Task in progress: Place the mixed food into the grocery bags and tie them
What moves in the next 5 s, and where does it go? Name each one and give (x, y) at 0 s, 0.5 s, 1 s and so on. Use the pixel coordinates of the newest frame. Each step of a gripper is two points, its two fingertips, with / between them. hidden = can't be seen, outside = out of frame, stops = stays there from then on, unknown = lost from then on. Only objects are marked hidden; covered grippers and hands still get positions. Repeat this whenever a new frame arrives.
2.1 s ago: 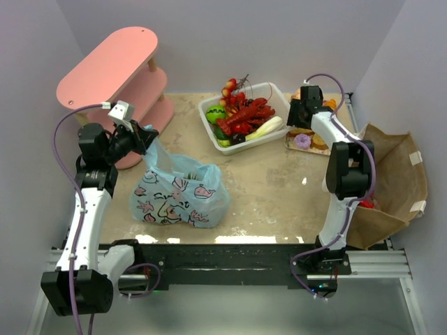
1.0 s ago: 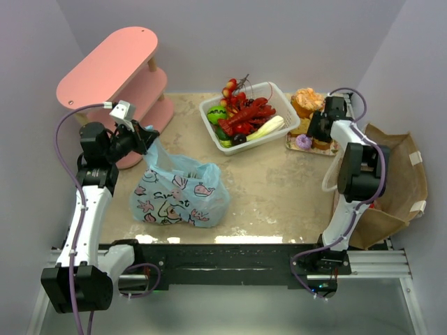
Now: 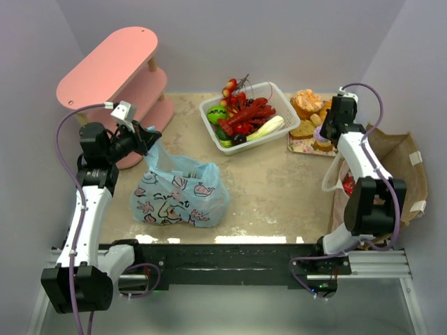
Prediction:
purple donut: (321, 133) (204, 144) hidden hidden hidden hidden hidden hidden hidden hidden hidden
robot's right gripper: (327, 132)/(329, 133) (208, 140)/(209, 139) (170, 190)/(176, 178) (201, 147)/(217, 135) (233, 136)/(252, 129) (231, 138)/(249, 131) (232, 145)/(245, 139) (231, 116)/(247, 109) (166, 184)/(172, 169) (164, 193)/(174, 172) (265, 118)/(285, 114)

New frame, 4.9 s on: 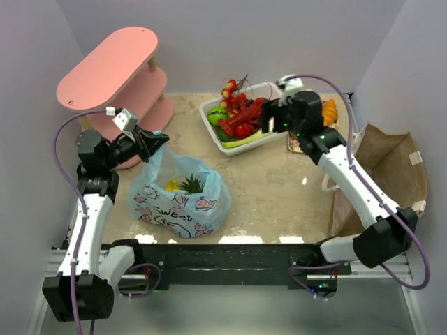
light blue printed plastic bag: (179, 195) (179, 195) (179, 195) (179, 195) (179, 195) (179, 195) (179, 195) (179, 195) (179, 196) (179, 195) (187, 187)
small bread roll: hidden hidden hidden (317, 123) (309, 106) (297, 87) (172, 177) hidden hidden hidden hidden
robot's left gripper: (168, 136)/(168, 136) (168, 136)/(168, 136) (168, 136)/(168, 136) (168, 136)/(168, 136) (168, 136)/(168, 136) (169, 138)/(169, 138) (167, 136)/(167, 136) (167, 136)/(167, 136) (168, 137)/(168, 137) (168, 137)/(168, 137) (160, 123)/(160, 123)
robot's right gripper: (257, 120)/(277, 115) (309, 126)/(322, 128) (316, 116)/(326, 116) (312, 118)/(324, 118) (317, 120)/(318, 120) (302, 89)/(303, 89) (179, 174)/(179, 174) (172, 199)/(181, 181) (192, 173)/(208, 153) (203, 179)/(213, 164) (224, 139)/(224, 139)

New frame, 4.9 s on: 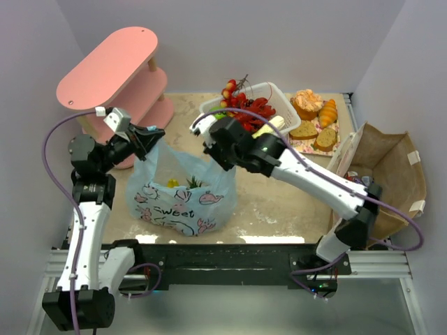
light blue printed plastic bag: (180, 191) (215, 167) (215, 169) (218, 170) (222, 178) (225, 181) (227, 184) (226, 183) (226, 183) (229, 182) (232, 182)
robot's left gripper: (164, 130)/(164, 130) (159, 130)/(159, 130) (172, 147)/(172, 147) (165, 123)/(165, 123) (169, 131)/(176, 138) (129, 107)/(155, 119) (139, 111)/(163, 123) (135, 116)/(159, 125) (130, 116)/(156, 125) (151, 119)/(171, 139) (191, 118)/(202, 142)
robot's right gripper: (220, 155)/(220, 155) (263, 119)/(264, 119) (247, 136)/(247, 136) (268, 105)/(268, 105) (245, 128)/(269, 116) (212, 105)/(240, 82) (173, 150)/(173, 119) (170, 150)/(167, 122) (166, 138)/(165, 134) (193, 117)/(193, 117) (196, 118)/(196, 118)

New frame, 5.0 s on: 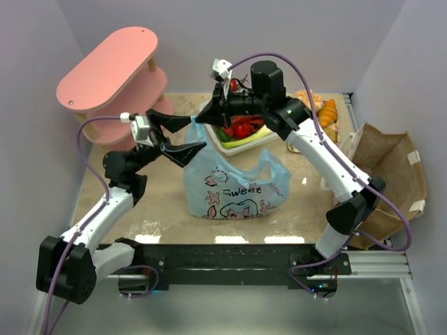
light blue printed plastic bag: (233, 181) (233, 181) (235, 179) (230, 177) (226, 174) (223, 174) (221, 174) (221, 171) (223, 173) (226, 176) (226, 177)
robot's left gripper: (194, 118)/(205, 141) (210, 127)/(218, 143) (218, 143)/(220, 147) (202, 138)/(202, 138) (201, 139)/(201, 139) (198, 142)/(198, 142) (196, 141)/(196, 141) (192, 139)/(192, 139) (201, 144)/(201, 144) (225, 156)/(225, 156) (228, 160)/(230, 167)
robot's right gripper: (196, 119)/(196, 119) (197, 118)/(197, 118) (198, 116)/(198, 116) (229, 118)/(238, 97) (259, 135)/(263, 110) (264, 147)/(266, 120) (260, 157)/(259, 131) (253, 136)/(254, 134) (244, 133)/(244, 133) (223, 146)/(223, 146) (218, 145)/(218, 145)

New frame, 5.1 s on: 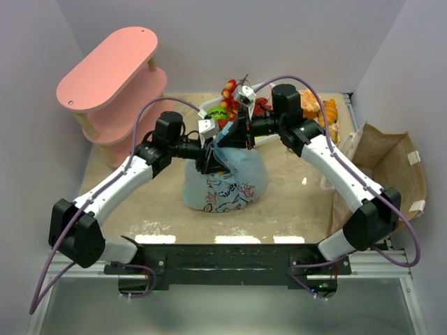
robot's left gripper: (228, 159)/(230, 169) (230, 155)/(233, 170) (232, 155)/(234, 163) (233, 161)/(233, 161) (231, 167)/(231, 167) (230, 168)/(230, 168) (230, 166)/(230, 166) (217, 143)/(225, 167) (214, 125)/(224, 153) (228, 129)/(232, 154) (235, 144)/(235, 146)
robot's right gripper: (218, 144)/(218, 144) (215, 143)/(215, 143) (214, 144)/(214, 144) (214, 149)/(214, 141) (236, 124)/(239, 111) (225, 138)/(229, 128) (223, 140)/(223, 139) stops

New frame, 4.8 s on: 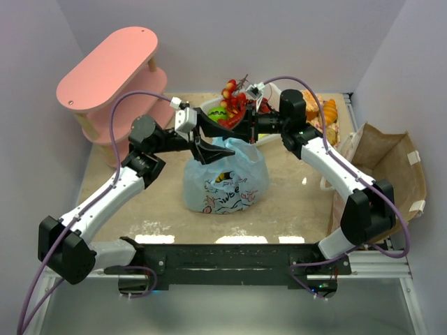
robot's left gripper: (234, 134)/(235, 151) (226, 144)/(226, 144) (210, 142)/(210, 142) (209, 145)/(209, 145) (210, 143)/(210, 143) (210, 144)/(210, 144) (204, 133)/(218, 151) (211, 140)/(222, 155) (220, 154)/(220, 155) (214, 149)/(214, 149) (214, 150)/(214, 150)
robot's right gripper: (223, 138)/(223, 138) (226, 137)/(226, 137) (227, 136)/(227, 136) (227, 136)/(227, 136) (218, 165)/(218, 165) (218, 171)/(218, 171) (219, 172)/(219, 172) (219, 172)/(219, 171) (221, 175)/(222, 171) (231, 172)/(245, 149) (221, 180)/(234, 155)

